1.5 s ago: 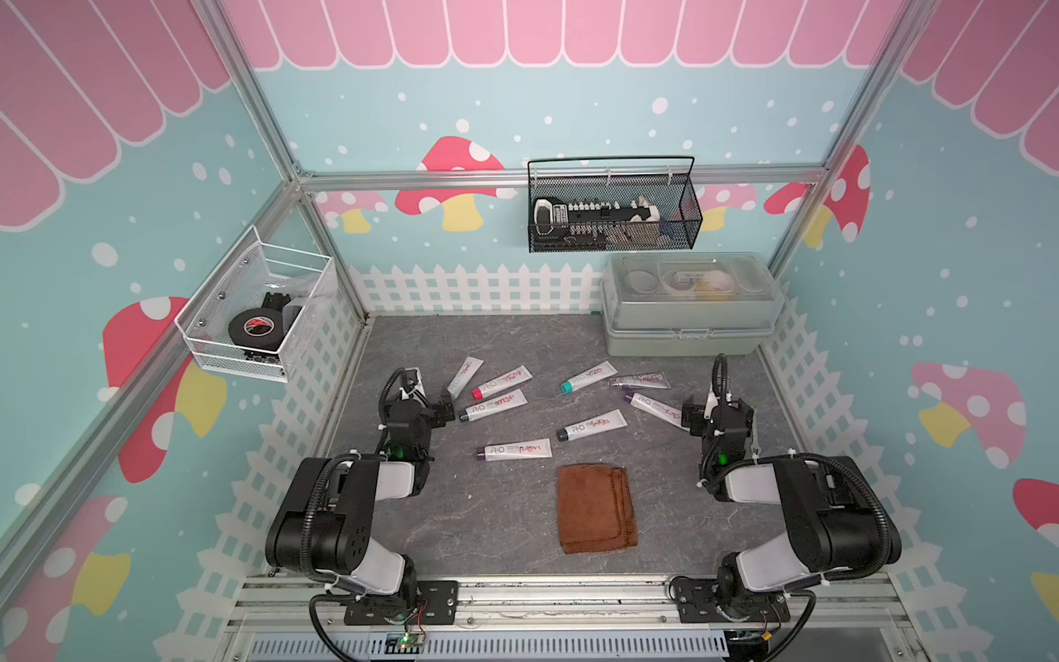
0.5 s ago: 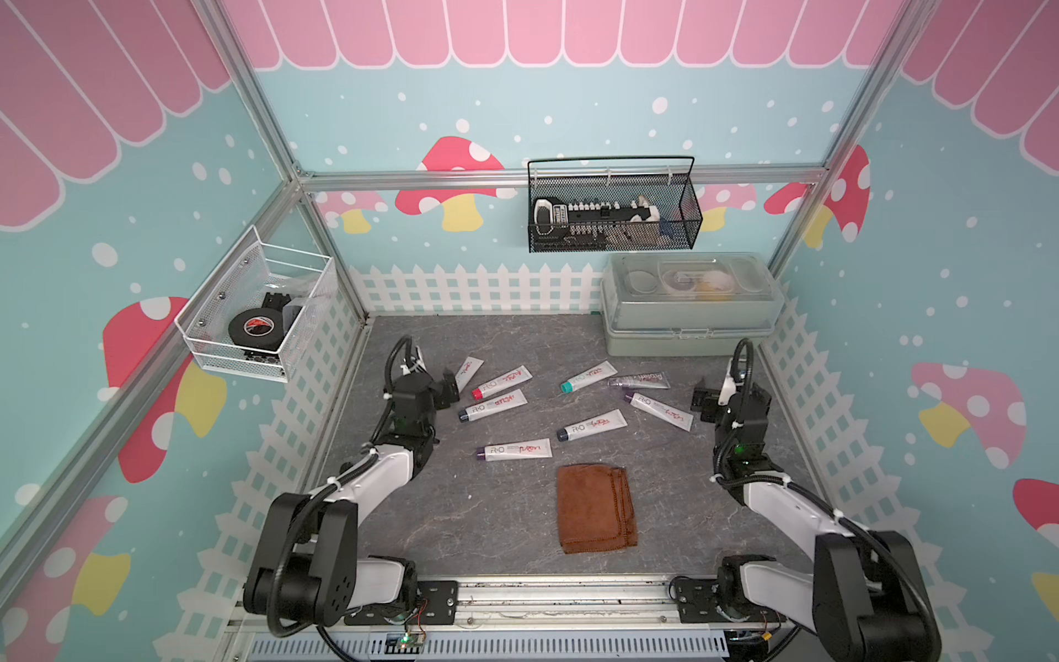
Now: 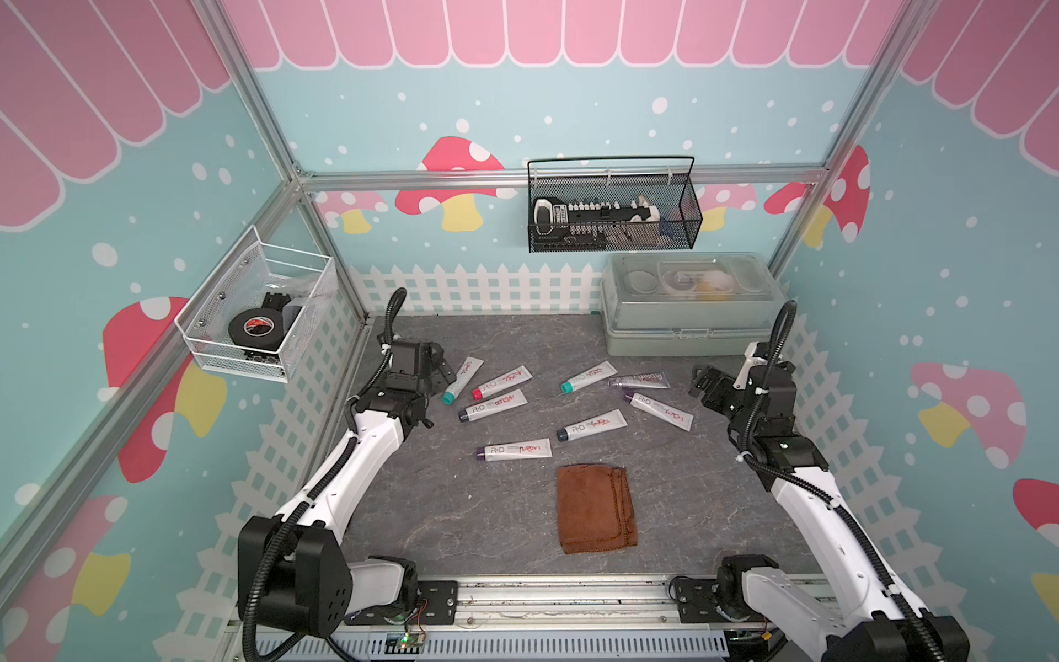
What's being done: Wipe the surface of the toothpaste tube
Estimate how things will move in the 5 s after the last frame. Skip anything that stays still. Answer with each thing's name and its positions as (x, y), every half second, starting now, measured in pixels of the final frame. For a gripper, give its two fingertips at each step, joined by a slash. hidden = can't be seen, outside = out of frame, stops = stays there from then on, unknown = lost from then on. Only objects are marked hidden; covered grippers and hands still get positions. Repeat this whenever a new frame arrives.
brown folded cloth: (596, 508) (596, 508) (596, 508) (604, 503) (636, 488) (642, 485) (642, 485) (670, 487) (702, 490) stops
robot's left gripper: (402, 384)/(440, 363) (475, 433)/(515, 428) (505, 459)/(544, 463) (503, 458)/(542, 461) (502, 450)/(542, 452) (495, 446)/(534, 445) (496, 447)/(535, 447) (496, 445)/(534, 444) (512, 432)/(550, 431) (531, 416)/(568, 415) (532, 415)/(569, 415)
robot's right gripper: (697, 367)/(734, 384) (636, 440)/(668, 443) (610, 496)/(637, 494) (618, 491)/(621, 491) (657, 475)/(666, 474) (640, 449)/(672, 447) (603, 469)/(628, 467) (642, 461)/(660, 463) (680, 453)/(705, 460) (654, 462)/(679, 469) (657, 478)/(682, 486)

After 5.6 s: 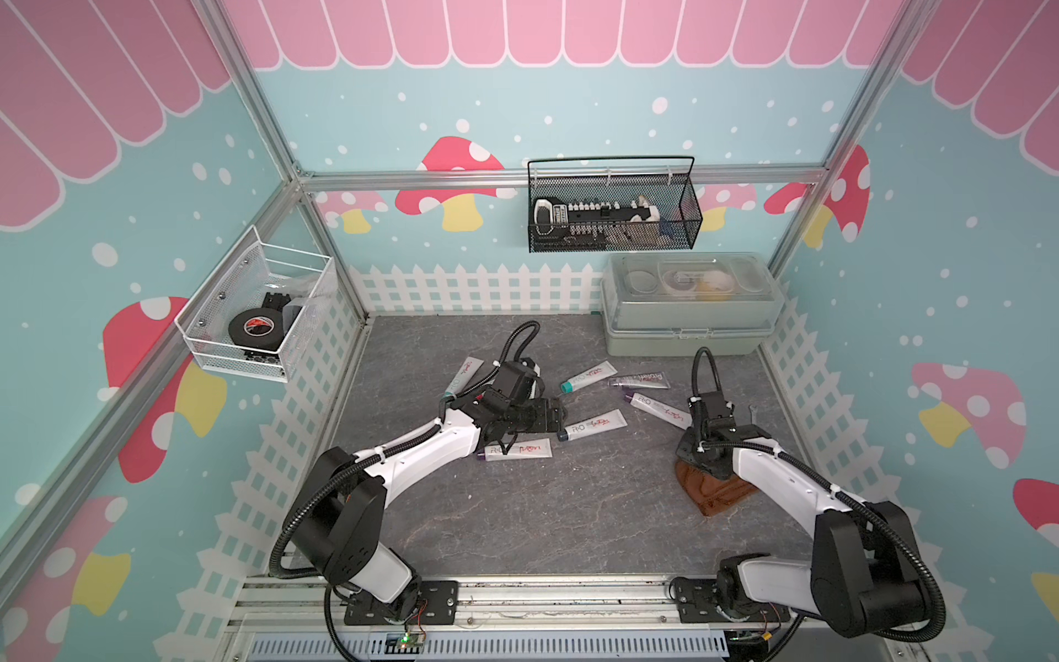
white toothpaste tube with purple cap: (659, 409) (659, 409) (659, 409) (659, 409) (659, 409) (656, 407) (653, 404) (649, 414) (640, 444) (632, 474) (630, 480)
robot's left gripper: (530, 415)/(566, 414) (562, 399)/(597, 404) (617, 393)/(648, 406) (637, 392)/(665, 408) (642, 388)/(670, 404) (633, 398)/(661, 414) (631, 407)/(648, 419) (631, 416)/(639, 422) (621, 443)/(630, 450) (607, 481)/(616, 489) (606, 491)/(619, 504)
robot's right gripper: (693, 454)/(698, 456) (681, 430)/(710, 447) (698, 411)/(729, 429) (699, 415)/(729, 432) (699, 419)/(729, 435) (699, 423)/(728, 440) (701, 426)/(726, 441) (701, 430)/(725, 444) (699, 433)/(724, 446) (685, 443)/(711, 453) (678, 447)/(704, 456)

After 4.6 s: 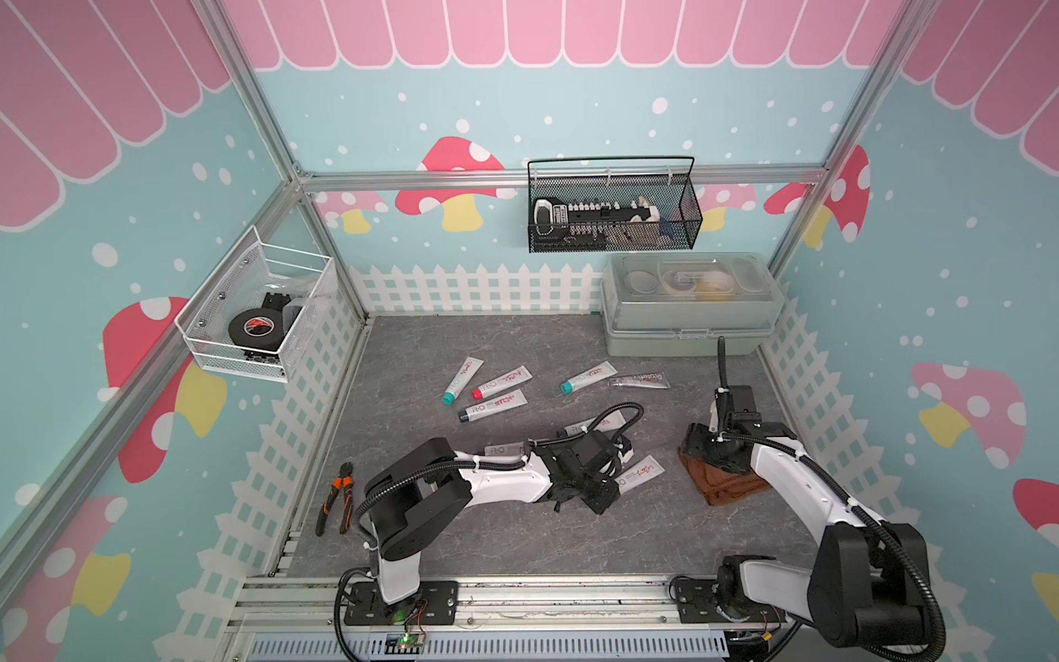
brown folded cloth: (726, 470) (718, 467) (710, 463) (695, 461) (684, 461) (680, 460) (680, 460) (678, 463) (668, 472) (665, 475) (673, 472)
robot's right gripper: (684, 445)/(710, 456) (678, 447)/(702, 455) (687, 447)/(690, 448) (676, 440)/(676, 440) (662, 449)/(674, 452) (639, 435)/(666, 440) (632, 439)/(654, 442) (648, 440)/(649, 440) (641, 442)/(641, 442) (631, 471)/(631, 471) (648, 456)/(648, 456)

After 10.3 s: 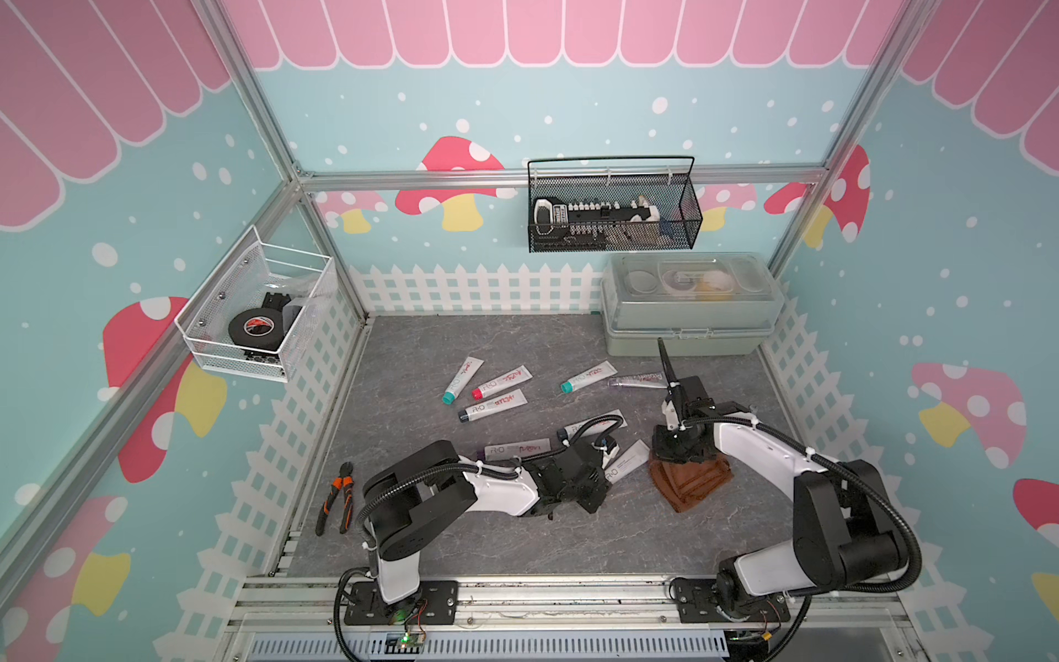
brown folded cloth: (688, 472) (666, 478) (675, 468) (666, 472) (663, 473) (665, 472) (666, 472) (702, 479) (717, 486) stops
white toothpaste tube with purple cap: (619, 468) (617, 473) (617, 473) (617, 475) (617, 475) (617, 475) (617, 475) (627, 465) (653, 447) (676, 432) (680, 429)
robot's left gripper: (601, 478)/(610, 486) (605, 482)/(614, 490) (605, 482)/(614, 490) (606, 483)/(615, 491) (607, 483)/(616, 491) (607, 483)/(617, 491) (607, 483)/(616, 491) (607, 481)/(616, 489) (635, 455)/(644, 462) (660, 438)/(671, 446) (638, 431)/(660, 446)
robot's right gripper: (659, 455)/(659, 455) (629, 465)/(629, 465) (644, 450)/(645, 450) (644, 449)/(645, 449) (633, 453)/(633, 453) (655, 446)/(655, 446) (633, 460)/(633, 460) (679, 461)/(679, 461) (690, 462)/(695, 464) (683, 469)/(698, 474) (677, 467)/(700, 475)

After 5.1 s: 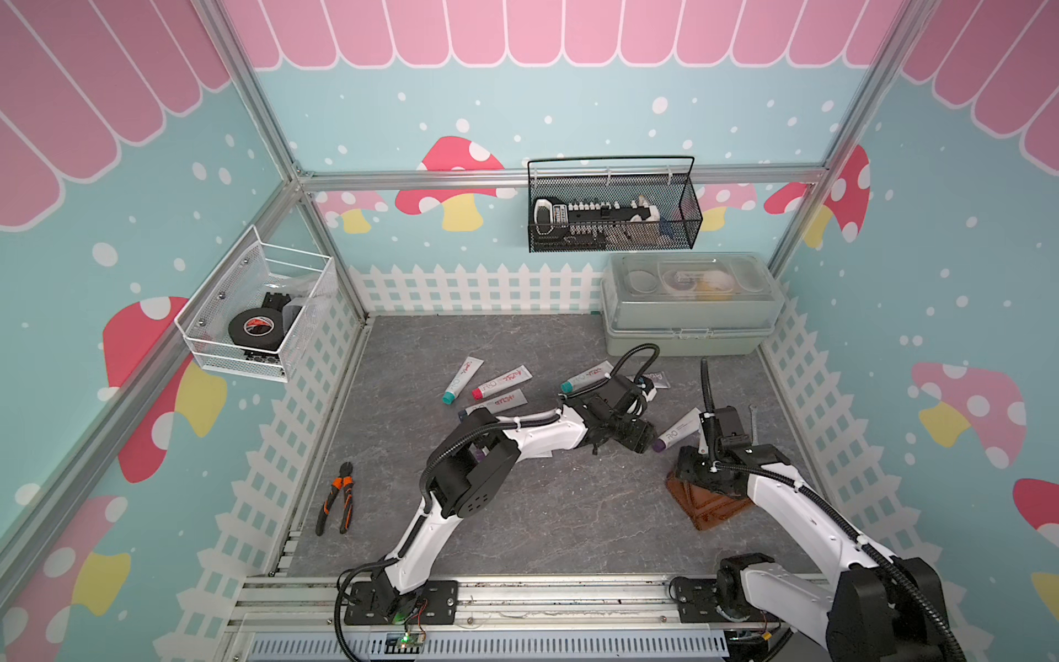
shiny silver-purple toothpaste tube: (639, 381) (639, 381) (639, 381) (639, 381) (639, 383) (637, 387) (629, 404) (627, 436) (627, 473) (630, 486) (634, 493)
robot's left gripper: (634, 424)/(657, 438) (615, 371)/(638, 382) (610, 365)/(633, 373) (611, 372)/(632, 381) (617, 390)/(636, 399) (620, 395)/(629, 401) (613, 409)/(622, 415) (603, 453)/(612, 460) (597, 493)/(607, 502) (606, 511)/(615, 521) (611, 509)/(620, 519)
robot's right gripper: (676, 468)/(699, 476) (673, 466)/(696, 474) (673, 466)/(695, 474) (673, 465)/(695, 473) (673, 466)/(695, 474) (674, 467)/(695, 474) (674, 466)/(694, 473) (672, 467)/(692, 474) (667, 470)/(688, 475) (677, 469)/(677, 469) (658, 473)/(684, 478)

